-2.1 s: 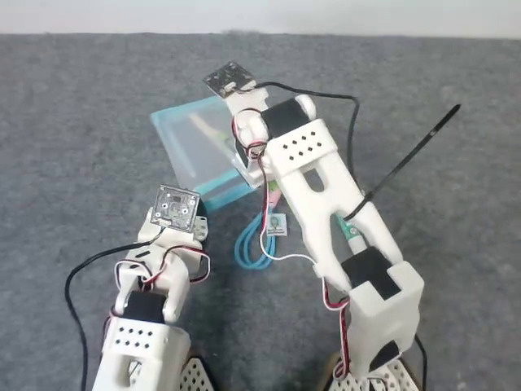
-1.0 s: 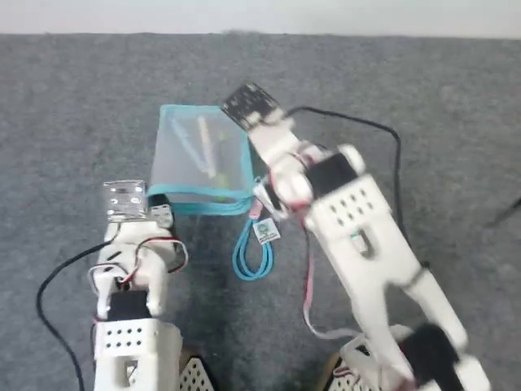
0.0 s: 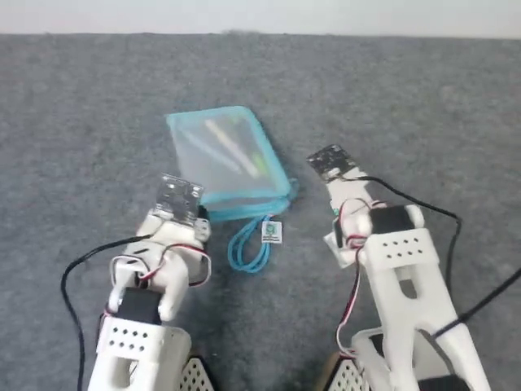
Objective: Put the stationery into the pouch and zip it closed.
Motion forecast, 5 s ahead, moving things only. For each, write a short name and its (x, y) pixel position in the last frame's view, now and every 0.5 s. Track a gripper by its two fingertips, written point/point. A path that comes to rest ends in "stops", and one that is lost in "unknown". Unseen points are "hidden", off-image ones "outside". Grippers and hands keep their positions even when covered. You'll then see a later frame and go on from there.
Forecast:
blue mesh zipper pouch: (230, 163) (235, 167) (235, 167) (235, 165) (235, 165) (235, 165) (235, 165) (233, 163) (209, 158) (204, 154) (198, 160)
pink eraser: hidden hidden hidden hidden hidden (331, 200) (275, 227) hidden hidden hidden hidden
green highlighter: (248, 147) (262, 152) (262, 152) (262, 152) (262, 152) (262, 152) (262, 152) hidden hidden hidden hidden
left gripper: (195, 202)/(200, 204) (190, 204)/(196, 204) (190, 204)/(196, 205) (191, 204)/(197, 205) (191, 204)/(197, 205) (191, 204)/(197, 205) (191, 204)/(197, 204) (191, 202)/(197, 203) (187, 201)/(192, 202) (188, 200)/(193, 201) (163, 201)/(169, 201)
right gripper: (334, 224)/(352, 216) (363, 223)/(382, 213) (361, 219)/(383, 206) (366, 213)/(388, 202) (359, 209)/(375, 201) (331, 208)/(347, 200) (270, 233)/(282, 222) (234, 206)/(246, 195) (217, 183)/(230, 173) (201, 186)/(218, 171) (262, 204)/(280, 192)

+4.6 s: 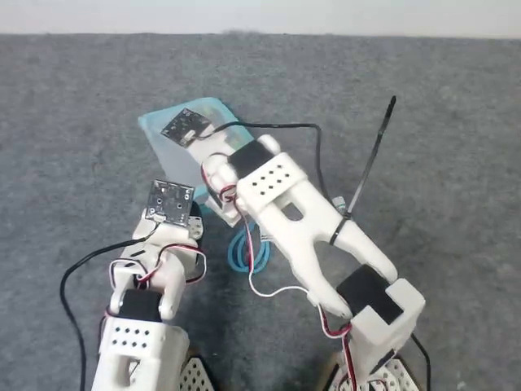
blue mesh zipper pouch: (204, 154) (196, 162) (196, 166) (205, 164) (215, 162) (217, 162) (218, 162) (218, 162) (239, 165) (247, 166) (248, 166)
green and white glue stick: (348, 226) hidden hidden hidden hidden hidden (342, 231) (321, 228) (278, 243) hidden (273, 224)
pink eraser: hidden hidden (203, 170) (202, 162) (201, 154) (202, 152) (203, 152) (204, 152) (224, 153) hidden hidden
green highlighter: hidden hidden (229, 152) (235, 151) (240, 149) (241, 149) (242, 149) (242, 149) (262, 150) (269, 152) (271, 152)
left gripper: (188, 200)/(194, 201) (157, 201)/(163, 201) (144, 201)/(150, 200) (157, 200)/(164, 200) (171, 200)/(177, 200) (175, 200)/(181, 201) (176, 202)/(183, 202) (177, 202)/(183, 203) (200, 204)/(206, 205) (208, 204)/(214, 206) (209, 205)/(215, 207)
right gripper: (198, 187)/(216, 172) (278, 209)/(297, 197) (327, 223)/(347, 213) (330, 226)/(352, 216) (334, 229)/(356, 219) (335, 231)/(355, 222) (335, 233)/(351, 226) (315, 234)/(330, 226) (274, 248)/(285, 237) (250, 222)/(261, 210) (262, 225)/(274, 213)

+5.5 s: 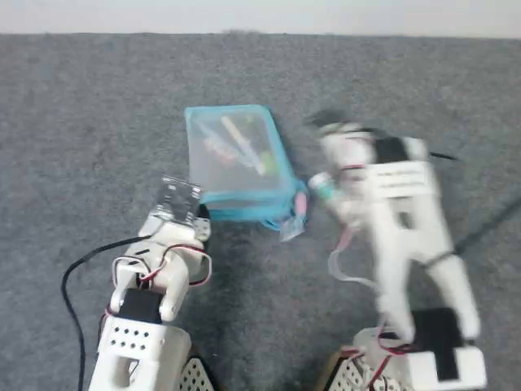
blue mesh zipper pouch: (239, 162) (237, 164) (237, 164) (237, 164) (237, 164) (237, 164) (237, 164) (237, 164) (237, 164) (233, 162) (216, 156)
green and white glue stick: (337, 201) (380, 212) (388, 212) (384, 213) hidden hidden (375, 217) (326, 223) (267, 230) hidden hidden
pink eraser: (220, 150) (216, 148) (216, 148) (216, 148) (216, 148) (216, 148) (216, 148) (216, 148) (216, 148) hidden (191, 143)
right gripper: (332, 209)/(346, 200) (374, 218)/(389, 211) (382, 218)/(398, 210) (382, 225)/(403, 218) (376, 229)/(400, 220) (373, 225)/(394, 218) (369, 224)/(384, 218) (320, 229)/(334, 221) (256, 228)/(267, 217) (227, 191)/(238, 180) (204, 169)/(217, 157)

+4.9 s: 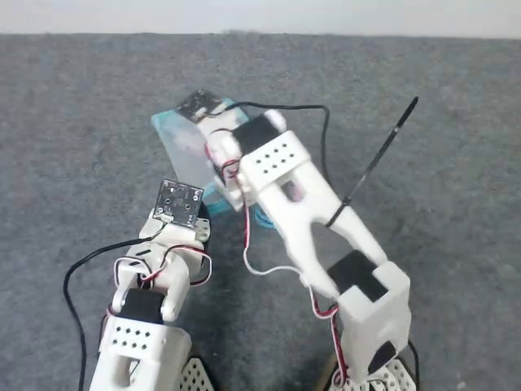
blue mesh zipper pouch: (216, 156) (221, 157) (228, 160) (228, 160) (228, 160) (228, 160) (230, 161) (230, 161) (230, 161) (235, 165) (240, 169)
green and white glue stick: hidden hidden (203, 154) (203, 154) (202, 154) (202, 154) (204, 155) (204, 155) (204, 155) (211, 157) (218, 160)
pink eraser: (191, 143) hidden (204, 140) (204, 140) (204, 140) (205, 140) (208, 141) (208, 141) (208, 141) (217, 144) (227, 146)
green highlighter: hidden hidden hidden (250, 144) (250, 144) (250, 144) (253, 145) (253, 145) (253, 145) (262, 151) (270, 157)
right gripper: (209, 169)/(221, 158) (210, 168)/(228, 153) (259, 178)/(277, 165) (292, 199)/(308, 188) (294, 195)/(307, 186) (300, 207)/(307, 202) (304, 226)/(310, 221) (281, 221)/(296, 209) (278, 216)/(284, 210) (265, 224)/(271, 218) (253, 231)/(258, 226)

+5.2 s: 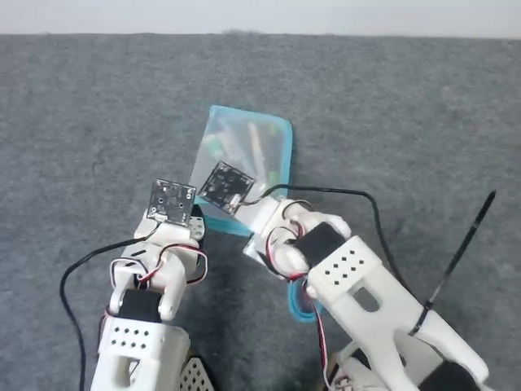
blue mesh zipper pouch: (242, 170) (256, 183) (267, 193) (265, 191) (264, 188) (263, 186) (263, 186) (261, 183) (248, 169) (229, 166) (225, 163)
green and white glue stick: (221, 160) (237, 168) (250, 173) (249, 171) (248, 169) (247, 167) (247, 167) (244, 165) (230, 156) (211, 153) (207, 152)
pink eraser: (231, 147) (250, 158) (265, 166) (263, 163) (261, 160) (259, 157) (259, 157) (256, 155) (240, 146) (220, 142) (215, 141)
green highlighter: (274, 159) (288, 177) (300, 192) (299, 189) (299, 187) (299, 185) (299, 185) (297, 181) (285, 165) (266, 158) (262, 155)
left gripper: (191, 203)/(197, 204) (192, 203)/(197, 204) (193, 204)/(198, 205) (195, 206)/(200, 207) (197, 208)/(203, 209) (199, 209)/(204, 211) (199, 209)/(204, 211) (197, 206)/(203, 209) (186, 190)/(194, 198) (169, 187)/(177, 195) (168, 186)/(176, 195)
right gripper: (248, 235)/(253, 230) (238, 244)/(242, 239) (231, 252)/(236, 246) (238, 256)/(246, 245) (244, 259)/(256, 244) (251, 262)/(268, 241) (256, 260)/(285, 232) (266, 241)/(288, 211) (299, 221)/(309, 211) (257, 237)/(266, 228) (228, 243)/(236, 233)

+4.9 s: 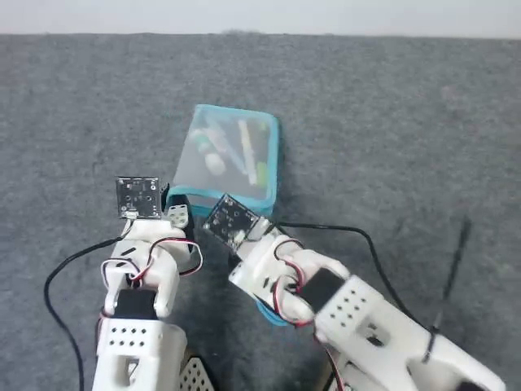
blue mesh zipper pouch: (225, 163) (222, 162) (223, 161) (223, 161) (223, 160) (223, 160) (223, 158) (226, 159) (228, 158) (226, 152) (224, 138)
green and white glue stick: (208, 152) (204, 151) (203, 150) (202, 150) (202, 150) (202, 150) (202, 149) (204, 151) (206, 151) (204, 142) (204, 128)
pink eraser: (216, 141) (212, 139) (211, 139) (210, 139) (210, 138) (210, 138) (210, 138) (211, 140) (212, 140) (212, 133) (213, 122)
green highlighter: (263, 155) (259, 154) (258, 152) (258, 151) (257, 150) (257, 150) (256, 147) (256, 150) (254, 151) (248, 147) hidden
left gripper: (168, 187)/(177, 195) (167, 186)/(175, 194) (168, 186)/(176, 194) (168, 186)/(176, 194) (168, 186)/(177, 194) (168, 186)/(177, 194) (168, 186)/(177, 193) (177, 190)/(188, 197) (182, 192)/(199, 198) (174, 184)/(204, 187) (179, 185)/(214, 191)
right gripper: (230, 247)/(238, 237) (223, 227)/(230, 219) (226, 231)/(244, 208) (230, 235)/(258, 197) (258, 235)/(296, 191) (246, 217)/(276, 170) (244, 212)/(257, 175) (252, 205)/(261, 185) (260, 200)/(265, 192) (264, 195)/(269, 189) (263, 173)/(269, 167)

